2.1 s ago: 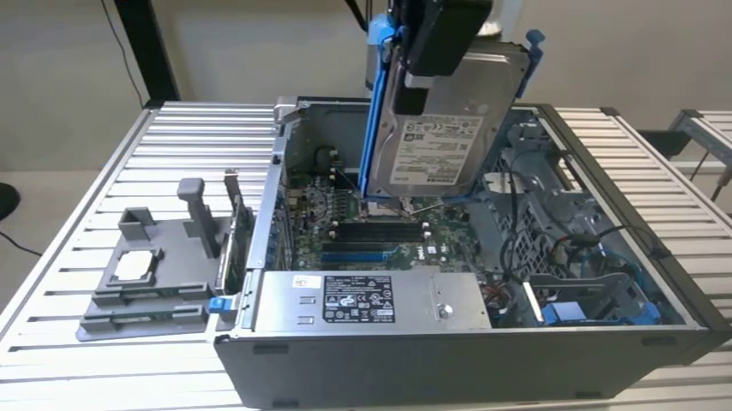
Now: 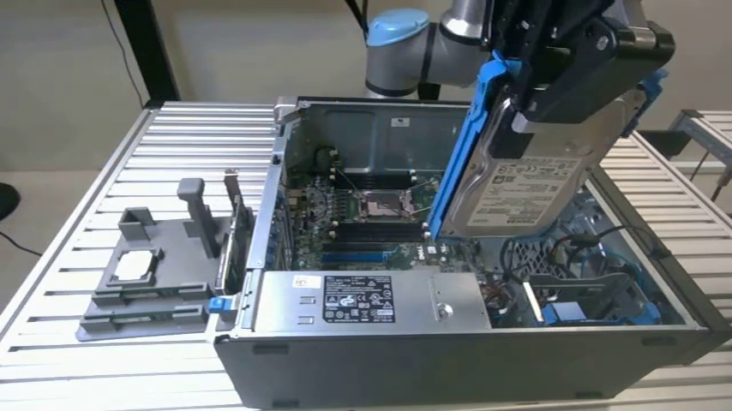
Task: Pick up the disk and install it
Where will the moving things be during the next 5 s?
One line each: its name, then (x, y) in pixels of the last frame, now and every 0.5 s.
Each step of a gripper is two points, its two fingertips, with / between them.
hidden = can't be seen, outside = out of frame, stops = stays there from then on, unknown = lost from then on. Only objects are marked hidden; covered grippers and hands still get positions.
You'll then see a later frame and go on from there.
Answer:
hard disk in blue caddy: (535, 156) (545, 159) (555, 162) (564, 164) (574, 168) (584, 171) (602, 176) (619, 182) (636, 187) (643, 190) (644, 193)
gripper: (499, 137)/(499, 137) (509, 141)/(509, 141) (520, 144)/(520, 144) (526, 146)/(526, 146) (527, 150)/(527, 150) (550, 152)/(550, 152) (575, 155)/(575, 155) (591, 162)/(591, 162) (613, 167)/(613, 167) (619, 169)/(619, 169) (618, 172)/(618, 172)

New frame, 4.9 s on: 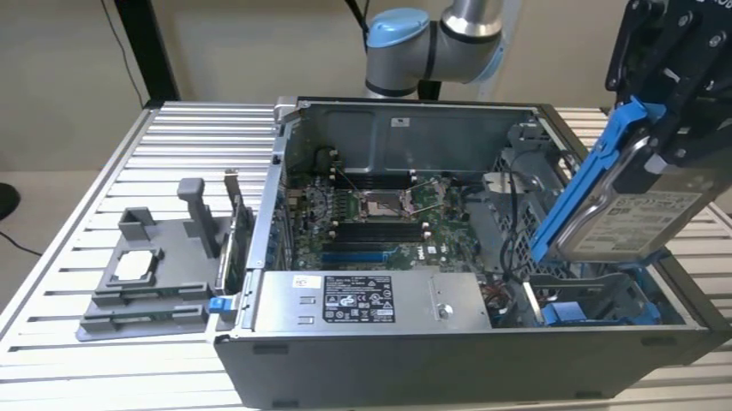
hard disk in blue caddy: (644, 192) (642, 198) (640, 205) (637, 212) (635, 219) (630, 227) (627, 234) (624, 240) (620, 245) (616, 251) (614, 255)
gripper: (618, 171)/(618, 171) (617, 177)/(617, 177) (617, 184)/(617, 184) (619, 191)/(619, 191) (616, 198)/(616, 198) (614, 207)/(614, 207) (611, 215)/(611, 215) (609, 223)/(609, 223) (605, 229)/(605, 229) (600, 236)/(600, 236) (596, 243)/(596, 243)

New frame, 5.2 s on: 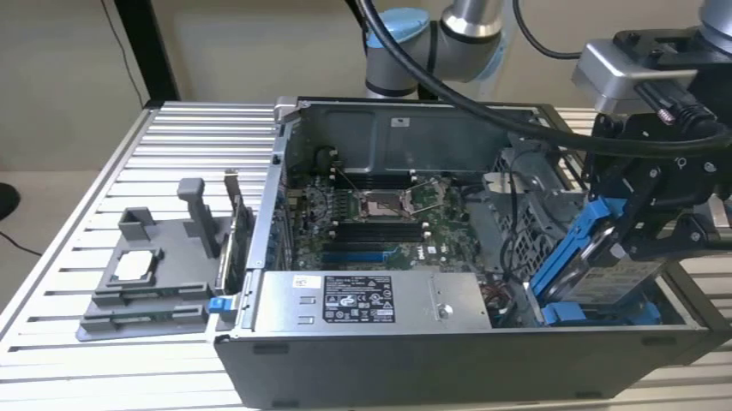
hard disk in blue caddy: (613, 257) (612, 258) (608, 264) (597, 277) (586, 291) (578, 303) stops
gripper: (594, 245)/(594, 245) (593, 247)/(593, 247) (593, 247)/(593, 247) (579, 202)/(626, 281) (578, 203)/(625, 282) (578, 203)/(625, 282) (578, 203)/(625, 282) (576, 197)/(620, 276) (576, 193)/(616, 272) (578, 199)/(610, 278) (577, 202)/(604, 279)

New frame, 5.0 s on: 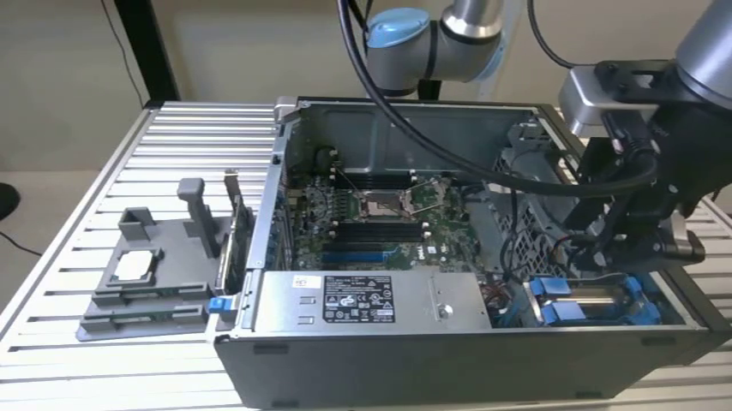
gripper: (577, 202)/(604, 279) (571, 195)/(596, 269) (575, 195)/(596, 268) (577, 196)/(594, 269) (576, 197)/(593, 269) (573, 196)/(591, 267) (569, 195)/(590, 266) (568, 195)/(590, 266) (568, 195)/(589, 267) (567, 196)/(588, 267) (571, 236)/(571, 236)

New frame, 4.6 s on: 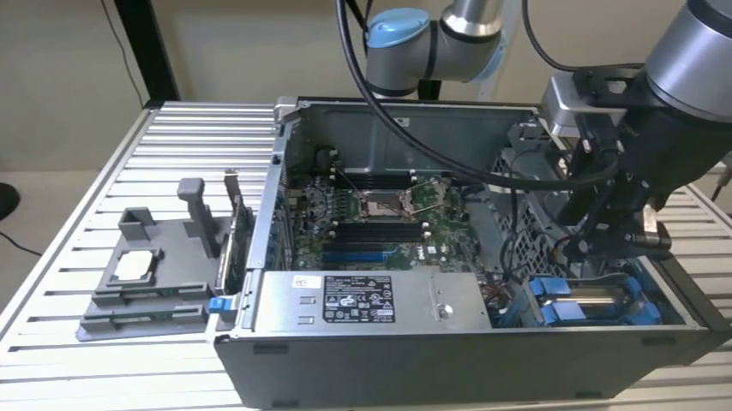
black drive cable connector: (582, 241) (582, 241) (579, 241) (579, 241) (580, 242) (582, 246) (584, 252) (586, 257) (587, 262) stops
gripper: (568, 200)/(586, 264) (571, 236)/(571, 236) (571, 236)/(571, 236) (571, 236)/(571, 236) (572, 236)/(572, 236) (576, 244)/(576, 244) (582, 253)/(582, 253) (586, 259)/(586, 259) (587, 264)/(587, 264) (591, 270)/(591, 270) (594, 274)/(594, 274)

